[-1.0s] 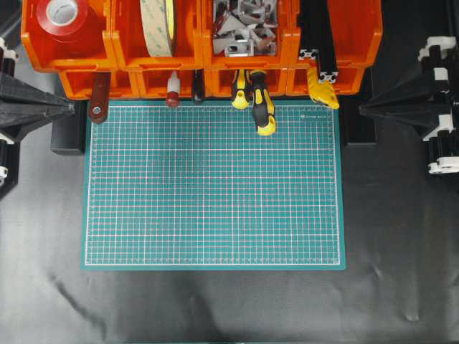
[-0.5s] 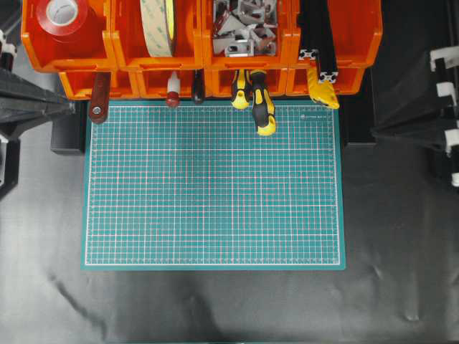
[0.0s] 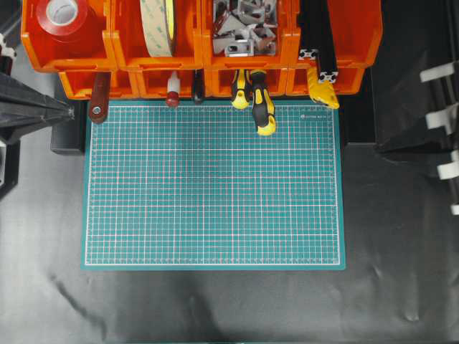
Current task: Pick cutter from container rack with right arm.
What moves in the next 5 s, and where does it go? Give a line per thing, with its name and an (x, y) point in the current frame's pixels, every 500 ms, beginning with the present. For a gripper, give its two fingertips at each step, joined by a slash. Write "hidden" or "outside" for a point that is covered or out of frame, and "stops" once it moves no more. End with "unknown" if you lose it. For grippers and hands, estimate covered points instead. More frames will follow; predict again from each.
yellow utility cutter: (318, 77) (318, 77) (318, 77) (318, 77) (318, 77) (318, 77) (317, 77) (320, 84) (337, 110) (304, 219) (241, 249)
robot's left gripper: (76, 108)/(75, 114) (74, 112)/(73, 118) (74, 112)/(73, 119) (78, 119)/(77, 125) (74, 120)/(73, 126) (73, 119)/(71, 125) (73, 119)/(71, 125) (72, 119)/(71, 126) (67, 117)/(65, 124) (55, 113)/(53, 119) (49, 111)/(47, 117)
robot's right gripper: (379, 166)/(377, 156) (348, 140)/(349, 132) (349, 149)/(350, 138) (339, 159)/(340, 115) (322, 138)/(327, 96) (316, 131)/(322, 91) (315, 127)/(319, 97) (313, 125)/(316, 103) (327, 153)/(333, 132) (324, 274)/(324, 252) (257, 312)/(247, 295)

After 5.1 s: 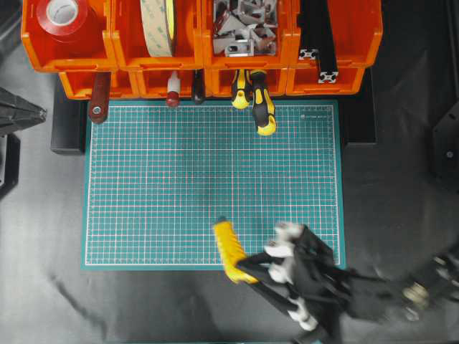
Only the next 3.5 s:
yellow utility cutter: (231, 252) (211, 216) (213, 197) (217, 185) (216, 197) (209, 206) (204, 211) (201, 214)
robot's right gripper: (249, 304)/(238, 288) (223, 258)/(212, 242) (231, 242)/(219, 227) (231, 232)/(220, 216) (247, 262)/(224, 226) (260, 257)/(243, 213) (303, 242)/(291, 188) (363, 216)/(349, 158)

